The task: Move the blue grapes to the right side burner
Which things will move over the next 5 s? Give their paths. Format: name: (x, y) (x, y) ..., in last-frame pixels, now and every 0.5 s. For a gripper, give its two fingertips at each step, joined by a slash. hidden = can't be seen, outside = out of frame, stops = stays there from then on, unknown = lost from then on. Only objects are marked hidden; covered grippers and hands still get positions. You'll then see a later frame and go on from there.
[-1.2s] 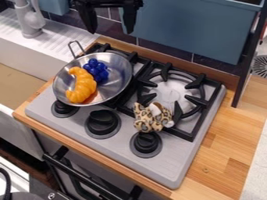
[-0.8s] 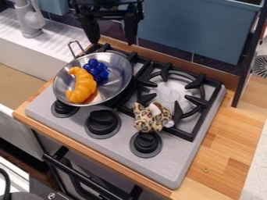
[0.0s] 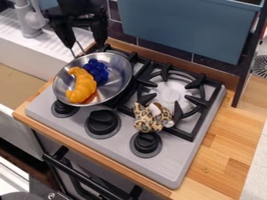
blue toy grapes: (96, 70) (96, 70) (96, 70) (95, 71) (94, 71) (95, 61) (100, 39) (131, 41) (160, 63) (180, 83) (181, 86)
orange toy croissant: (82, 85) (82, 85) (82, 85) (81, 87) (81, 89) stops
black robot gripper: (70, 48)/(101, 47) (75, 58)/(105, 58) (77, 66)/(106, 66) (78, 70)/(105, 70) (81, 73)/(104, 73) (81, 64)/(105, 63) (85, 44)/(112, 41) (116, 46)/(145, 43) (145, 68)/(175, 67) (164, 86)/(196, 87) (164, 88)/(200, 88)

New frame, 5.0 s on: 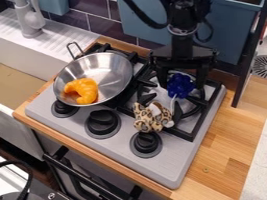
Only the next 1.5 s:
blue toy grapes: (181, 86) (174, 89) stops
black robot gripper: (164, 88)/(200, 88) (162, 85)/(200, 85) (148, 71)/(187, 72) (120, 57)/(157, 60)

